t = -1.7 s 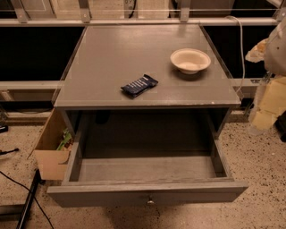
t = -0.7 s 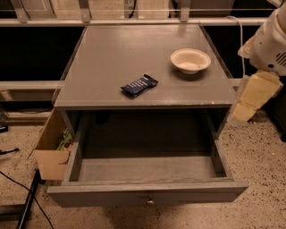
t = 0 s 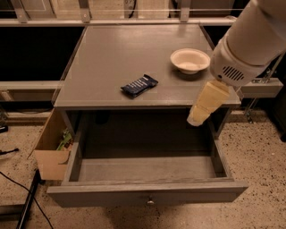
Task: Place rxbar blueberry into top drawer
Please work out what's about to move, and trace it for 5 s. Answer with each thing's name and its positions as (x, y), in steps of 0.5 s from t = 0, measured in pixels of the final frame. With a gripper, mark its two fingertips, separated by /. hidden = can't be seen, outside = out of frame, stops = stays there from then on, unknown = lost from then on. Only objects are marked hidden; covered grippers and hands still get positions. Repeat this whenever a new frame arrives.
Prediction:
robot gripper with yellow fingers: (193, 122)/(214, 55) (189, 119)/(212, 55) (185, 115)/(210, 54) (165, 104)/(193, 47) (146, 93)/(176, 43) (135, 93)/(164, 47) (124, 93)/(152, 50) (123, 93)/(152, 52) (121, 92)/(152, 55) (119, 91)/(151, 58) (118, 91)/(150, 60)

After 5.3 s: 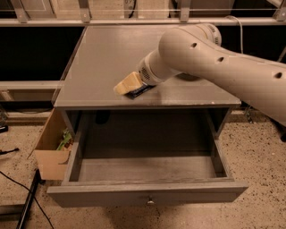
dark blue rxbar blueberry bar: (139, 86) (139, 86) (139, 86) (140, 86) (140, 86) (141, 85) (145, 79) (143, 73) (142, 65) (139, 66) (135, 66)
robot gripper with yellow fingers: (117, 91)/(149, 62) (116, 94)/(146, 66) (118, 95)/(145, 69) (119, 96)/(144, 72) (121, 93)/(142, 73) (126, 88)/(141, 74) (134, 78)/(139, 73) (133, 70)/(138, 66) (132, 62)/(137, 59) (130, 61)/(134, 58) (128, 61)/(131, 58)

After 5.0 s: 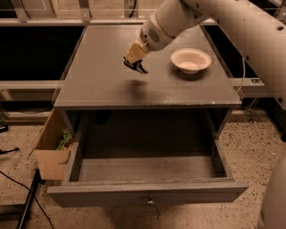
dark blue rxbar blueberry bar: (135, 66) (149, 75) (164, 87) (170, 88) (170, 93) (176, 107) (181, 123) (176, 138) (173, 144) (171, 145) (166, 147)
robot gripper with yellow fingers: (128, 61)/(131, 58) (142, 72)/(144, 68) (159, 85)/(158, 81) (164, 86)/(164, 82) (164, 91)/(165, 87) (171, 106)/(172, 100) (177, 123)/(177, 117) (172, 141)/(172, 134) (170, 148)/(170, 140) (168, 149)/(168, 142) (163, 152)/(163, 145)

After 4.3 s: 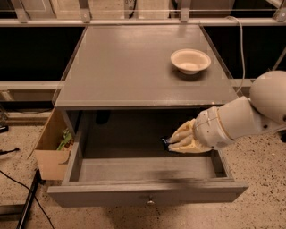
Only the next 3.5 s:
dark blue rxbar blueberry bar: (172, 144) (168, 147) (163, 149) (160, 151) (158, 153) stops
robot gripper with yellow fingers: (169, 148)/(169, 141) (165, 151)/(165, 144) (160, 154)/(160, 147) (156, 156)/(156, 150) (154, 158)/(154, 152) (153, 160)/(152, 154) (153, 161)/(152, 155) (154, 162)/(152, 156)

